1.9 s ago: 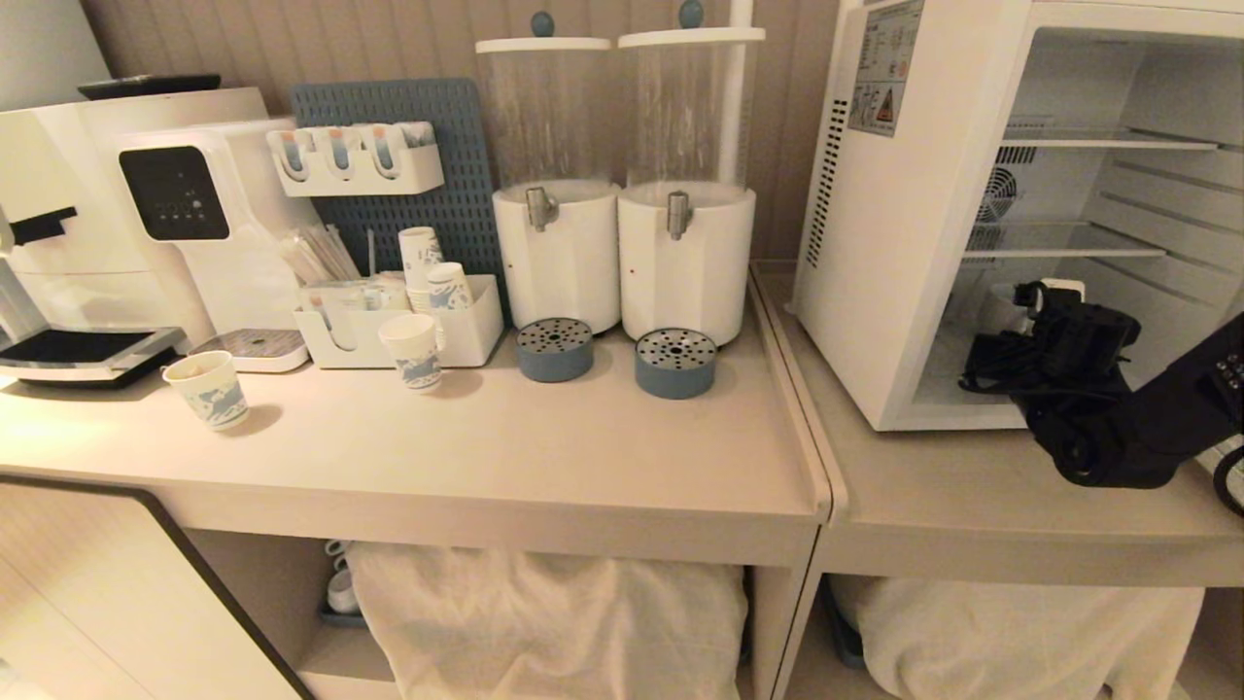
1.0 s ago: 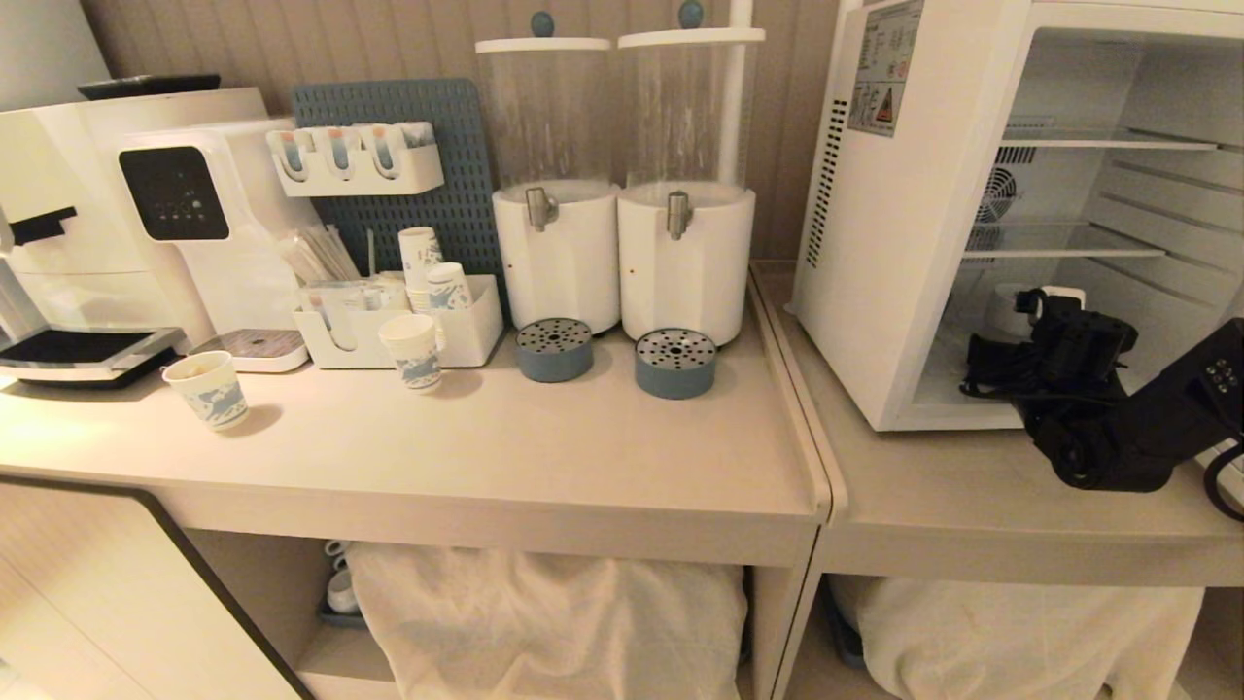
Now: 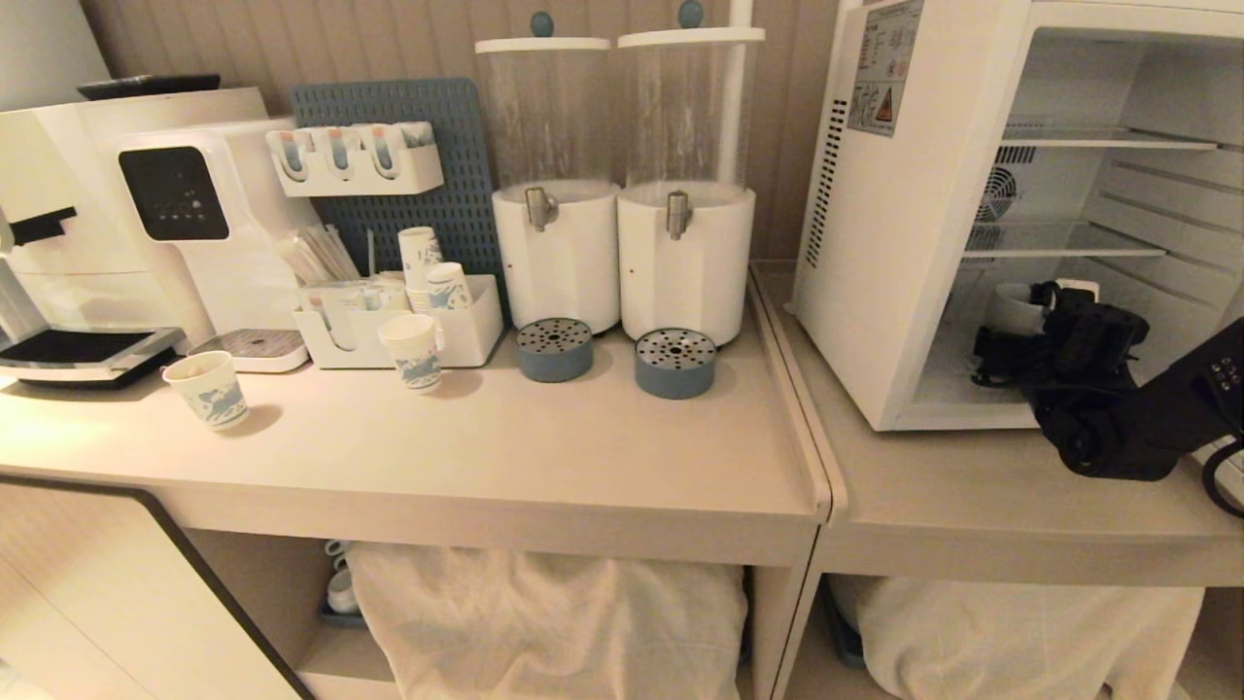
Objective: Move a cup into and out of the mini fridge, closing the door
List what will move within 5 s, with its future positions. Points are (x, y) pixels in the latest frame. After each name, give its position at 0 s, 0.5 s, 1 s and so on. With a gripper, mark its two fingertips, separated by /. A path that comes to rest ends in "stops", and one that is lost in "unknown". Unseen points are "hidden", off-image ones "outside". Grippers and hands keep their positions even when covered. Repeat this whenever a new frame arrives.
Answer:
white ceramic mug: (1017, 315) (1017, 315) (1017, 315) (1017, 314) (1017, 310) (1021, 302) (1027, 307) (1051, 322) (1082, 340) (1142, 356) (1205, 427)
robot's right gripper: (975, 328)/(1061, 339) (967, 327)/(1052, 338) (964, 316)/(1049, 325) (975, 319)/(1037, 326) (975, 322)/(1036, 329) (984, 305)/(1047, 311) (988, 304)/(1053, 310) (990, 328)/(1056, 332) (1014, 353)/(1084, 361) (1068, 356)/(1143, 366) (1168, 414)/(1238, 418)

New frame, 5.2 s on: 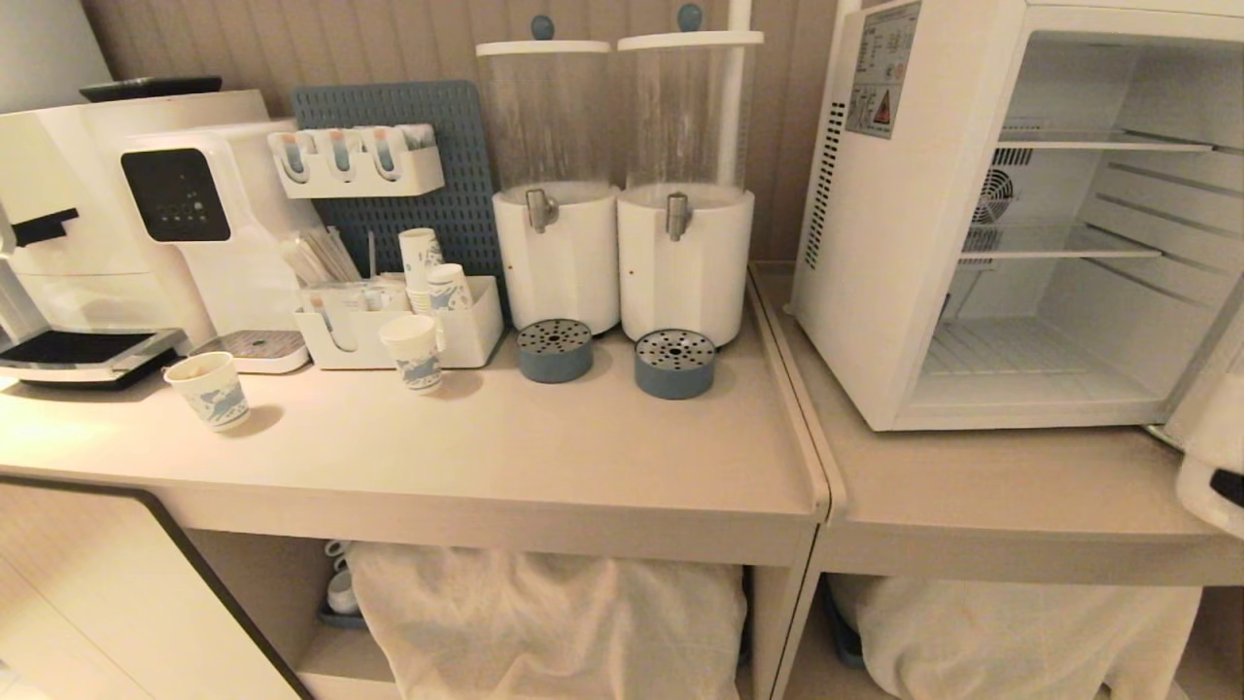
robot's right gripper: (1214, 475)/outside outside outside outside outside outside outside outside outside outside outside

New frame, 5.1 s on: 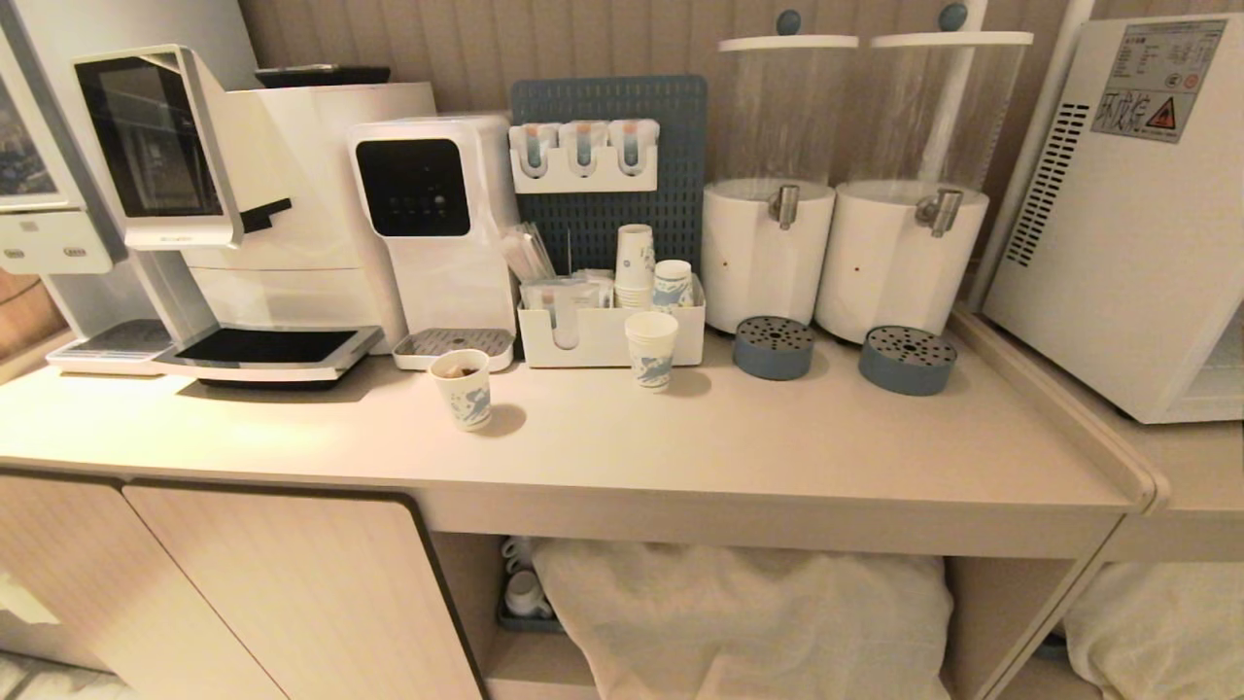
white ceramic mug: hidden hidden (1209, 342) (1048, 349) (910, 358) (872, 377) (857, 387) stops
robot's right gripper: outside outside (1222, 367)/outside (981, 354)/(1033, 344) (869, 371)/(917, 360) (827, 396)/(877, 387) (822, 410)/(871, 402) (826, 418)/(868, 412) (820, 427)/(878, 419) (823, 433)/(891, 422) (846, 445)/(922, 433)

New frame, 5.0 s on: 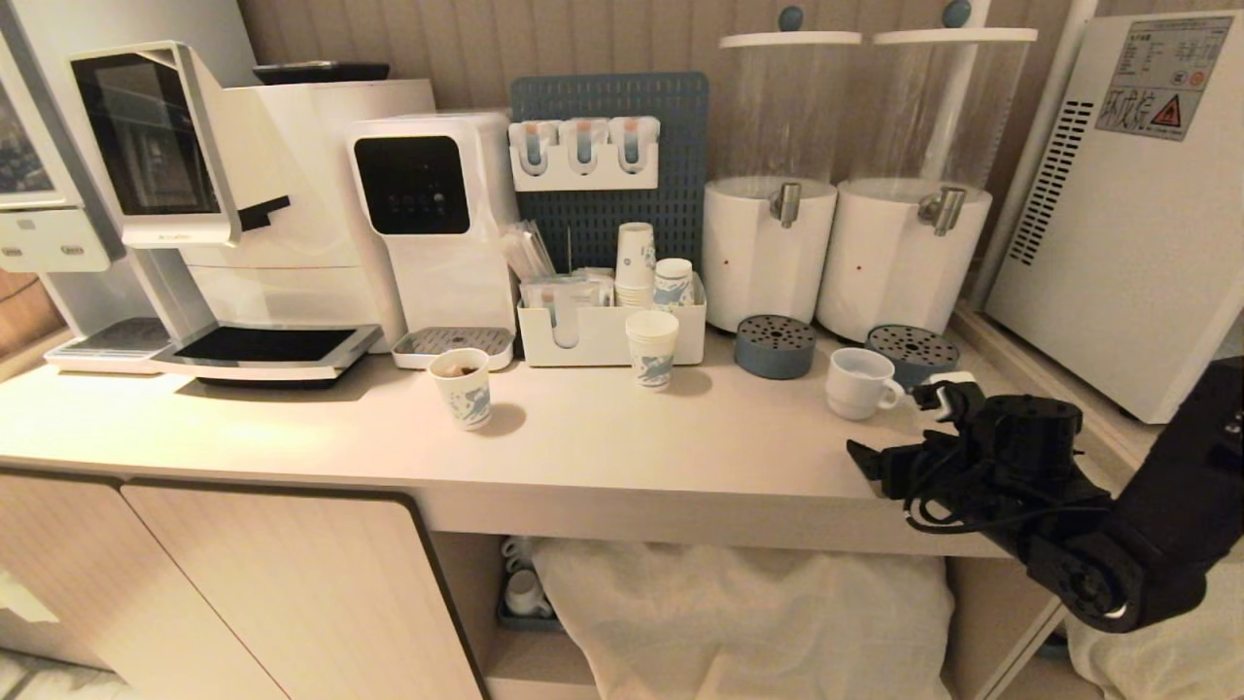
white ceramic mug: (859, 383) (859, 383) (859, 383) (859, 383) (859, 383) (859, 383) (859, 383) (859, 383) (856, 379) (835, 357) (811, 348)
robot's right gripper: (846, 445)/(922, 433) (895, 457)/(983, 444) (1037, 478)/(1053, 475) outside outside outside outside outside outside stops

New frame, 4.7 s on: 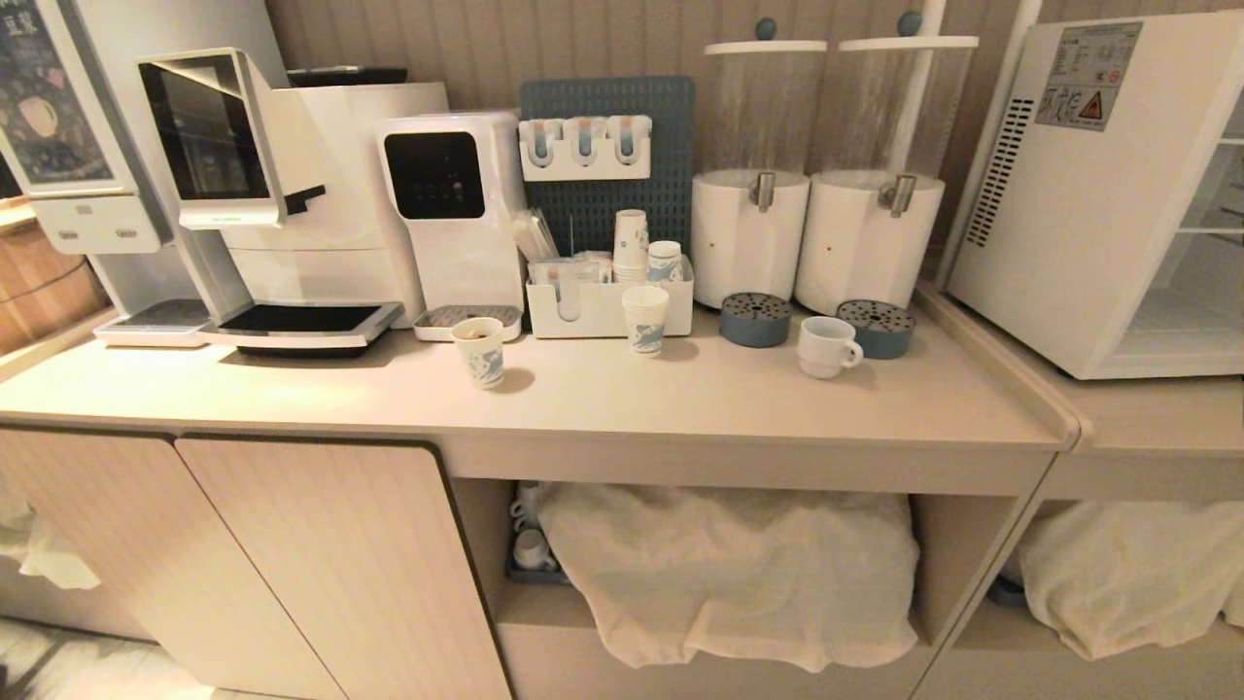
white ceramic mug: (826, 348) (803, 348) (763, 349) (697, 351) (630, 352) (563, 354) (497, 356) (435, 356) (383, 358) stops
glass mini fridge door: hidden hidden hidden (1223, 365) (1201, 340) (1175, 328) (1146, 325) (1109, 326) (1079, 332) stops

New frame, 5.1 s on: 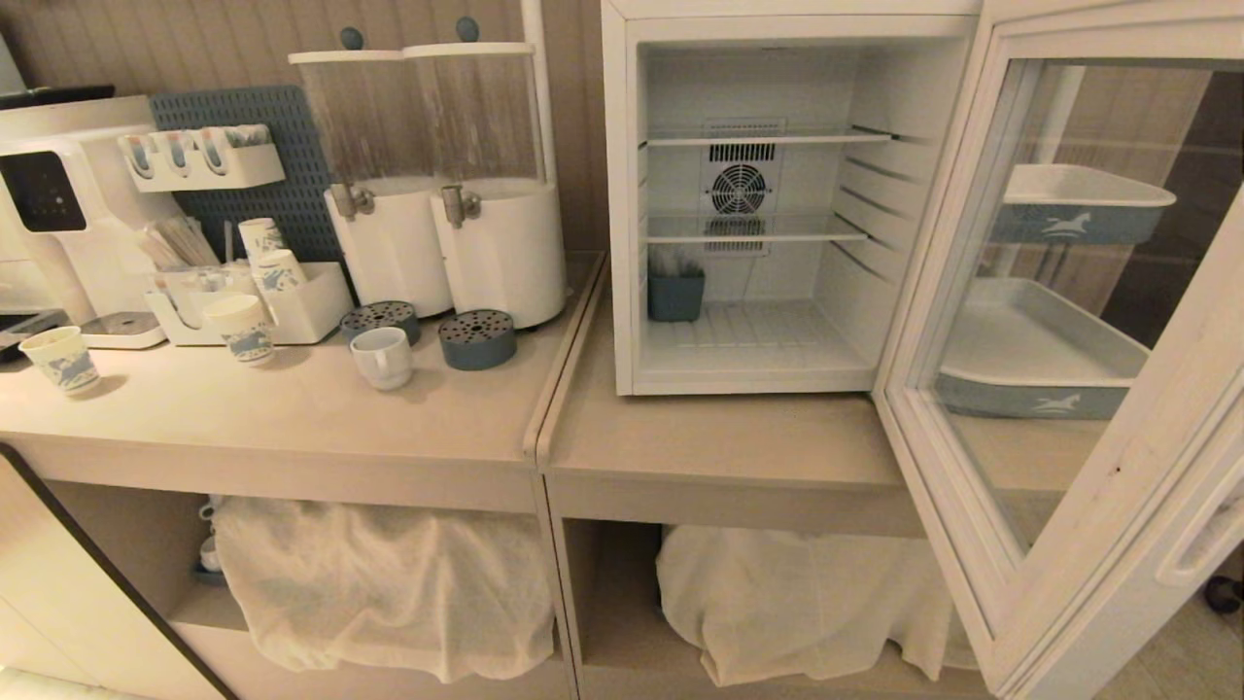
glass mini fridge door: (1079, 332) (1079, 332) (1079, 332) (1090, 332) (1088, 332) (1087, 332) (1087, 332) (1040, 322) (966, 304) (826, 244) (791, 210)
robot's right gripper: outside outside outside outside outside outside outside (1181, 306)/(1182, 306) (1036, 239)/(1035, 240) (838, 175)/(839, 175) (775, 185)/(776, 185)

